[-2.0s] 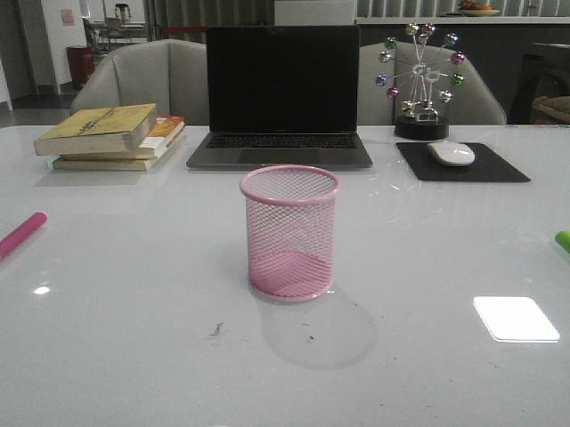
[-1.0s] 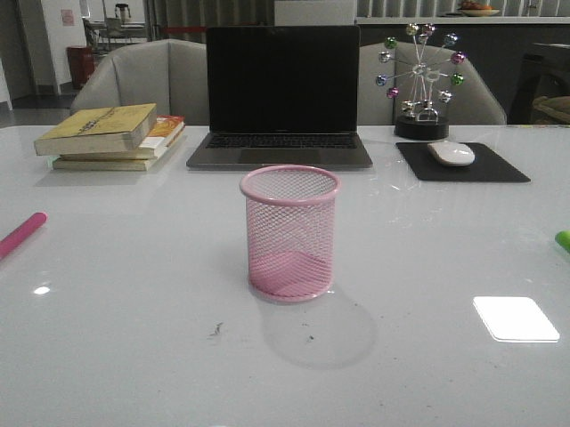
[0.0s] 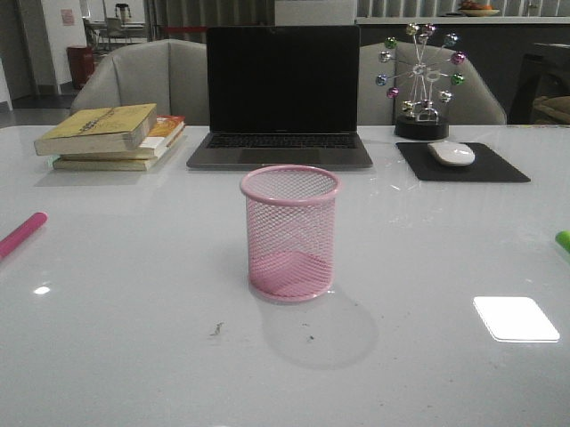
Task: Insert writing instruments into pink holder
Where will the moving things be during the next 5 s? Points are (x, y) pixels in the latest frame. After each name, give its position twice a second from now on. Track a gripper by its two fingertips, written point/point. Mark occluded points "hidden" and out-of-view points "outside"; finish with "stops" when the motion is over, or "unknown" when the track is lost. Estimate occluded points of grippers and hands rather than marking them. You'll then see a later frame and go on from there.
green marker pen: (566, 242) (566, 242) (566, 242) (566, 242) (566, 242) hidden hidden (503, 147) (342, 79) (300, 148) (284, 185)
robot's right gripper: outside outside outside outside outside (567, 260)/outside outside (479, 100)/(508, 100) outside (258, 116)/(285, 111) (256, 91)/(301, 85)

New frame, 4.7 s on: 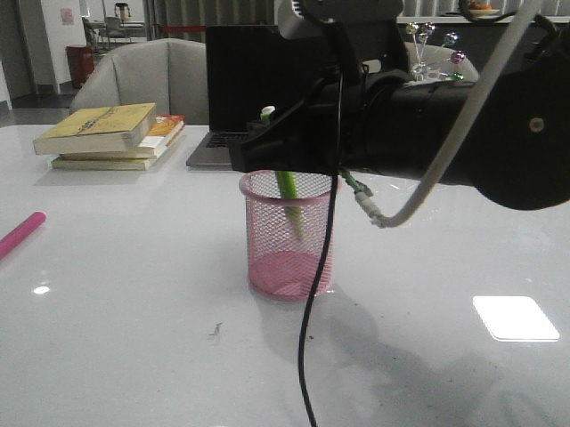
green marker pen: (284, 175) (284, 191) (285, 207) (285, 213) stops
pink marker pen: (15, 239) (15, 239) (15, 239) (15, 239) (15, 239) (15, 239) (15, 239) (11, 242) (63, 207) (155, 143) (246, 79)
robot's left gripper: outside outside outside outside outside outside/(44, 224) (8, 224)/(58, 229) (15, 233)/(48, 236) (29, 203)/(47, 204) (57, 36)/(78, 34) outside
robot's right gripper: (255, 135)/(286, 128) (287, 62)/(334, 57) (465, 141)/(512, 126) (552, 92)/outside (559, 101)/outside stops

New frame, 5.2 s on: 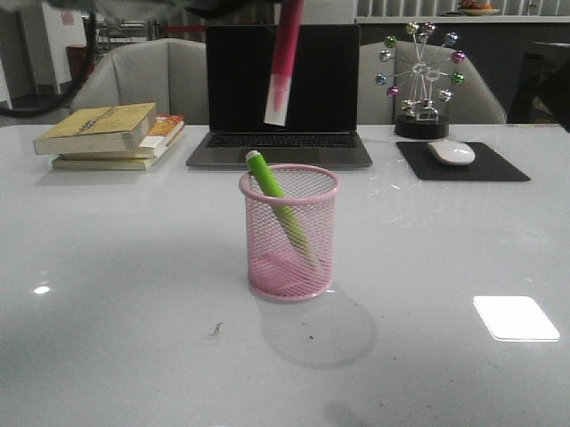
pink marker pen: (285, 52) (298, 116) (301, 191) (299, 213) stops
robot's left gripper: outside (337, 89)/(360, 92) (329, 123)/(370, 131) (294, 62)/(340, 68) (42, 6)/(80, 22) outside outside outside outside outside outside
robot's right gripper: (558, 101)/outside (558, 101)/outside (558, 101)/outside (558, 101)/outside (558, 101)/outside outside outside stops

